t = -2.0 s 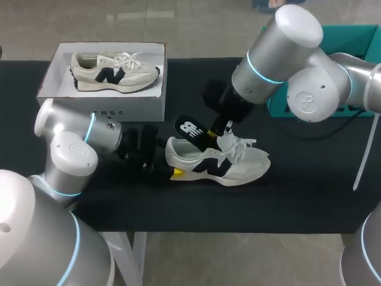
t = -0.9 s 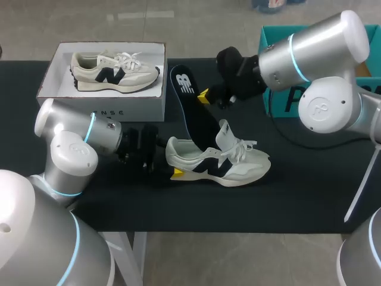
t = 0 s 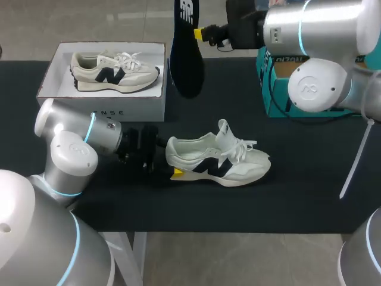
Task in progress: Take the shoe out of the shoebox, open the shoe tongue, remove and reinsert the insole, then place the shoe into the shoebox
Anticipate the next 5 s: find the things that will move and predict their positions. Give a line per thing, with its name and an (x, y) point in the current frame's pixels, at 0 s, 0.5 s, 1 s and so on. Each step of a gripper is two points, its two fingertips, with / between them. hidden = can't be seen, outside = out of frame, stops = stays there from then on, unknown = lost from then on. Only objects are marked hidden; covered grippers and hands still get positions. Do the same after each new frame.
black and blue insole: (187, 46) (195, 36) (207, 39) (219, 43) (227, 50) (233, 67) (237, 82) (240, 89) stops
robot's right gripper: (195, 32)/(195, 32) (206, 16)/(206, 16) (223, 19)/(223, 19) (227, 19)/(227, 19) (238, 27)/(238, 27) (244, 48)/(244, 48) (246, 66)/(246, 66) (252, 73)/(252, 73) stops

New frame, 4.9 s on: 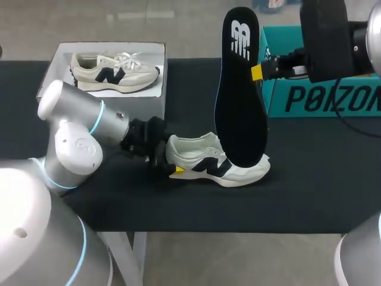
robot's left gripper: (181, 149)/(183, 171) (181, 149)/(183, 171) (174, 145)/(176, 169) (181, 136)/(180, 161) (181, 127)/(178, 152) (181, 124)/(177, 149) (182, 123)/(178, 148) (199, 118)/(194, 142) (211, 123)/(207, 146) (219, 127)/(216, 146) (222, 140)/(221, 143)

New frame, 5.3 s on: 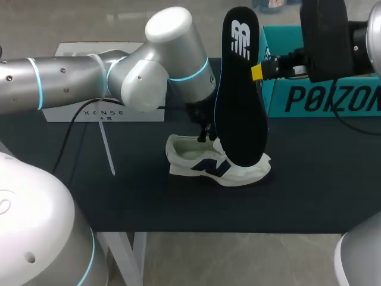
white sneaker: (218, 159) (217, 157) (222, 145) (212, 129) (213, 125) (213, 127) (212, 130) (217, 137) (220, 142) stops
black and blue insole: (241, 91) (241, 91) (241, 91) (241, 91) (241, 91) (241, 91) (241, 91) (241, 91) (241, 91) (241, 91) (250, 84)
robot's left gripper: (221, 141)/(220, 142) (219, 139)/(218, 140) (225, 130)/(224, 131) (216, 116)/(215, 117) (218, 113)/(217, 113) (218, 117)/(217, 117) (215, 121)/(214, 121) (219, 129)/(218, 129) (241, 124)/(223, 126) (250, 92)/(223, 104) (250, 61)/(225, 79)
robot's right gripper: (253, 75)/(253, 75) (253, 75)/(253, 75) (253, 75)/(253, 75) (253, 75)/(253, 75) (253, 74)/(253, 74) (253, 74)/(253, 74) (253, 74)/(253, 74) (253, 74)/(253, 74) (253, 74)/(253, 74) (253, 74)/(253, 74) (266, 71)/(266, 71)

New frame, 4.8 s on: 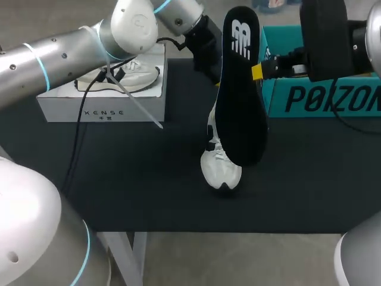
black and blue insole: (242, 91) (262, 75) (263, 68) (260, 64) (253, 59) (247, 58) (243, 60) (239, 63) (236, 64) (232, 62) (227, 61)
robot's left gripper: (255, 70)/(229, 86) (236, 57)/(213, 77) (220, 50)/(201, 69) (221, 51)/(208, 70) (235, 62)/(221, 75) (233, 61)/(223, 77) (233, 57)/(227, 77) (230, 64)/(226, 74) (229, 66)/(228, 71) (227, 66)/(227, 67) (221, 60)/(220, 61)
robot's right gripper: (254, 75)/(254, 75) (280, 55)/(280, 55) (282, 48)/(282, 48) (272, 44)/(272, 44) (263, 37)/(263, 37) (255, 35)/(255, 35) (244, 41)/(244, 41) (247, 43)/(247, 43) (242, 45)/(242, 45) (240, 33)/(246, 39) (247, 24)/(266, 47)

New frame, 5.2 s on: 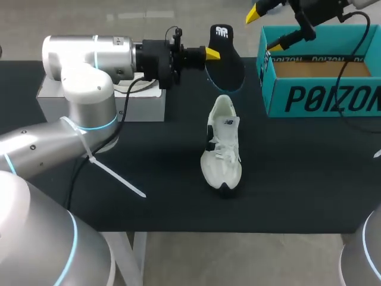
black and blue insole: (224, 60) (225, 59) (225, 58) (226, 55) (225, 47) (227, 43) (226, 48) (225, 61) (226, 68) (229, 67) (236, 62)
robot's left gripper: (219, 58)/(219, 60) (220, 56)/(220, 57) (220, 55)/(219, 57) (220, 51)/(220, 52) (220, 46)/(220, 48) (220, 46)/(220, 47) (220, 44)/(220, 45) (218, 58)/(218, 58) (221, 61)/(221, 60) (223, 56)/(223, 55) (234, 51)/(234, 50)
robot's right gripper: (247, 22)/(265, 47) (264, 23)/(275, 50) (264, 25)/(277, 51) (267, 26)/(281, 52) (269, 25)/(282, 52) (273, 25)/(285, 53) (273, 27)/(285, 55) (273, 29)/(285, 56) (275, 28)/(287, 56) (266, 17)/(288, 40) (253, 17)/(285, 29)

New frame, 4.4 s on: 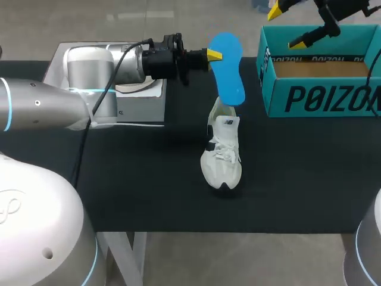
black and blue insole: (227, 68) (234, 63) (239, 60) (241, 60) stops
robot's left gripper: (222, 59)/(222, 57) (233, 54)/(233, 52) (233, 49)/(233, 48) (236, 51)/(236, 49) stops
robot's right gripper: (268, 20)/(287, 45) (255, 17)/(285, 30) (246, 20)/(282, 25) (230, 24)/(267, 26) (227, 28)/(264, 28) (227, 28)/(265, 27) (225, 25)/(262, 26) (250, 13)/(283, 25) (275, 18)/(299, 41) (284, 15)/(291, 46) (291, 18)/(280, 50)

